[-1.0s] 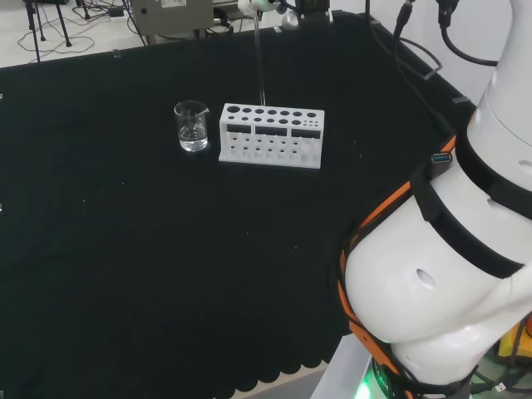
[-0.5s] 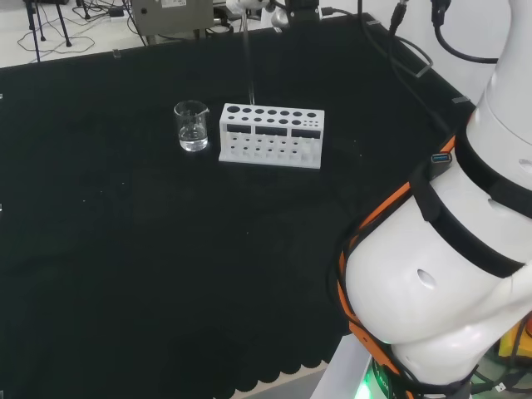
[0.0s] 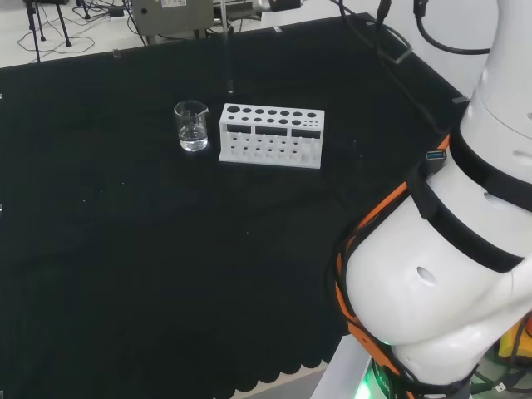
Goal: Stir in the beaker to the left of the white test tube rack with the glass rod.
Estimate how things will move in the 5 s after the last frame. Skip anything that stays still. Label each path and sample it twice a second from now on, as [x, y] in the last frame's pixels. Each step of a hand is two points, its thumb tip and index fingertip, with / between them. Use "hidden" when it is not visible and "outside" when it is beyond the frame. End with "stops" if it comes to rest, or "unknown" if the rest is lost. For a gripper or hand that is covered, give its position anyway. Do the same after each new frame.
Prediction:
glass rod: [226, 37] [203, 41] [177, 50] [173, 50] [184, 55] [184, 62] [185, 73] [187, 84] [187, 92] [179, 90] [185, 80]
robot hand with white fingertips: outside outside [175, 1]/[167, 4] [171, 2]/[163, 5] [183, 7]/[174, 11] [183, 12]/[174, 16] [184, 23]/[176, 28] [186, 36]/[178, 41] [185, 43]/[178, 50] [178, 41]/[170, 47] [185, 30]/[176, 36]

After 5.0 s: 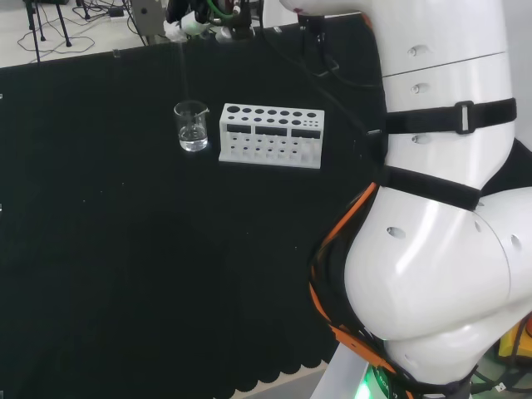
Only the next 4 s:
glass rod: [185, 80] [197, 88] [186, 90] [181, 88] [198, 88] [190, 94] [192, 92] stops
robot hand with white fingertips: [185, 30]/[176, 36] [198, 40]/[190, 45] [186, 40]/[178, 47] [180, 39]/[173, 46] [197, 39]/[190, 46] [190, 44]/[181, 52] [191, 42]/[183, 49] [193, 40]/[185, 47] [194, 39]/[186, 46]

